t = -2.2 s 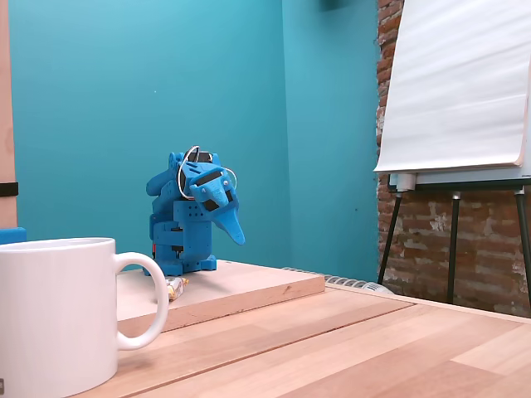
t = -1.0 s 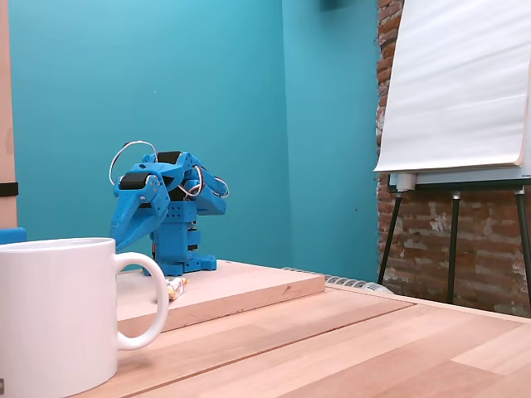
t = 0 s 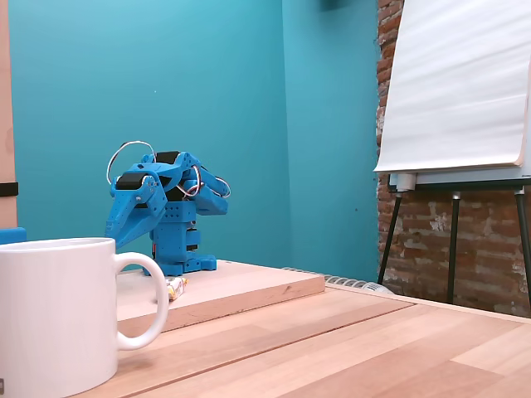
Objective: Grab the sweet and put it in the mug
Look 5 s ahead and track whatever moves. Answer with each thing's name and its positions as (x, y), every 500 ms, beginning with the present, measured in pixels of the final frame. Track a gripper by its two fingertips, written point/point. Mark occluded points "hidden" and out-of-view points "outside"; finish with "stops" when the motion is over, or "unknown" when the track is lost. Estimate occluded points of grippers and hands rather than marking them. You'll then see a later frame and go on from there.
blue robot gripper: (108, 242)/(108, 249) (106, 239)/(106, 246) (103, 222)/(103, 229) (104, 178)/(103, 185) (107, 123)/(106, 131) (103, 122)/(102, 129) (97, 141)/(98, 149) (122, 184)/(125, 189) (146, 219)/(150, 223) (163, 221)/(167, 225) (177, 243)/(181, 244)

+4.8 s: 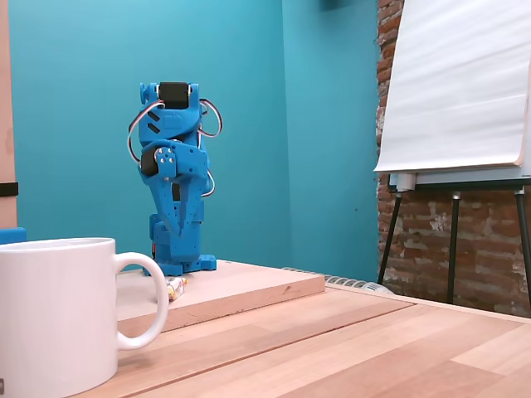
blue robot gripper: (177, 234)/(181, 235) (177, 256)/(181, 258) (179, 258)/(183, 259) (179, 267)/(184, 267) (180, 267)/(184, 267) (180, 268)/(184, 268) (180, 268)/(184, 268) (176, 268)/(184, 268) (152, 268)/(184, 268) (134, 265)/(185, 268) (138, 271)/(190, 272)

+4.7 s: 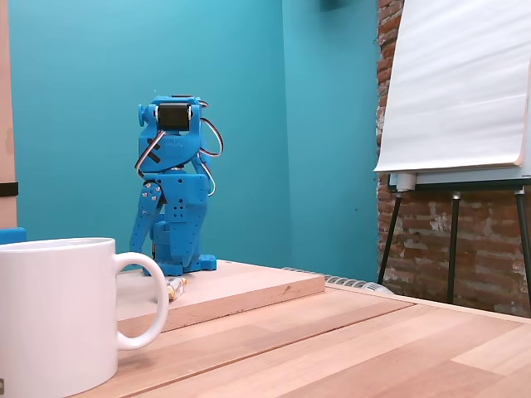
white and yellow wrapped sweet: (173, 289) (173, 289) (173, 289) (173, 289) (173, 289) (177, 289) (186, 288) (182, 273) (157, 237) (121, 192) (85, 166)
blue robot gripper: (132, 263)/(185, 266) (141, 276)/(194, 277) (147, 286)/(200, 284) (149, 290)/(200, 289) (150, 294)/(201, 293) (156, 295)/(201, 294) (172, 296)/(200, 293) (170, 281)/(192, 280) (146, 246)/(170, 247) (110, 202)/(134, 204) (73, 178)/(99, 180)

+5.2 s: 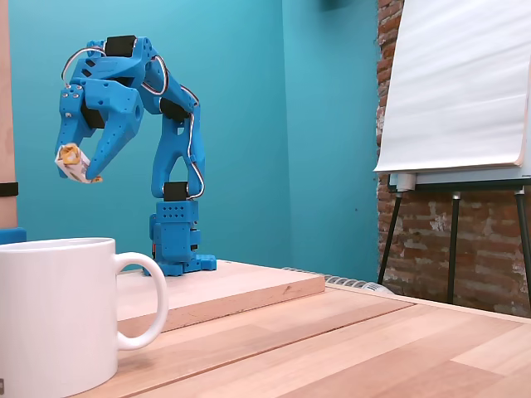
white and yellow wrapped sweet: (76, 164) (56, 171) (44, 177) (40, 202) (43, 197) (69, 184) (75, 190) (62, 206) (60, 206) (60, 206) hidden
blue robot gripper: (63, 176)/(89, 178) (44, 182)/(71, 185) (32, 190)/(60, 193) (29, 215)/(56, 216) (32, 211)/(58, 211) (58, 200)/(85, 199) (64, 206)/(91, 204) (51, 221)/(78, 219) (49, 221)/(75, 219) (48, 221)/(75, 219) (15, 220)/(74, 219)

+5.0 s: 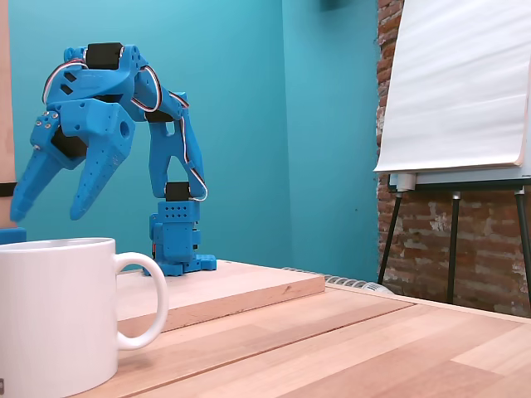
blue robot gripper: (15, 220)/(74, 219) (23, 203)/(86, 203) (41, 184)/(103, 186) (64, 175)/(123, 177) (87, 204)/(142, 210) (107, 258)/(162, 263) (121, 285)/(173, 280) (127, 286)/(178, 283) (141, 281)/(189, 284) (172, 270)/(213, 278) (209, 256)/(241, 267)

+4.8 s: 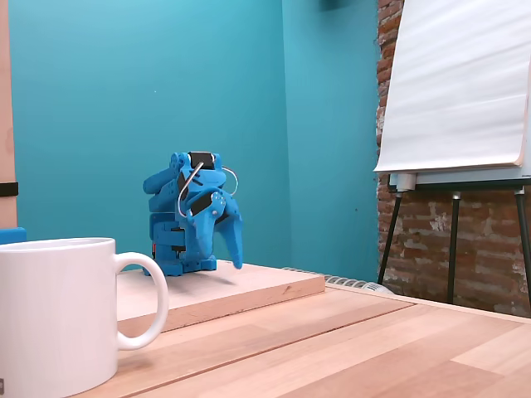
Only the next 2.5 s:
blue robot gripper: (206, 258)/(239, 268) (214, 254)/(244, 266) (218, 251)/(246, 265) stops

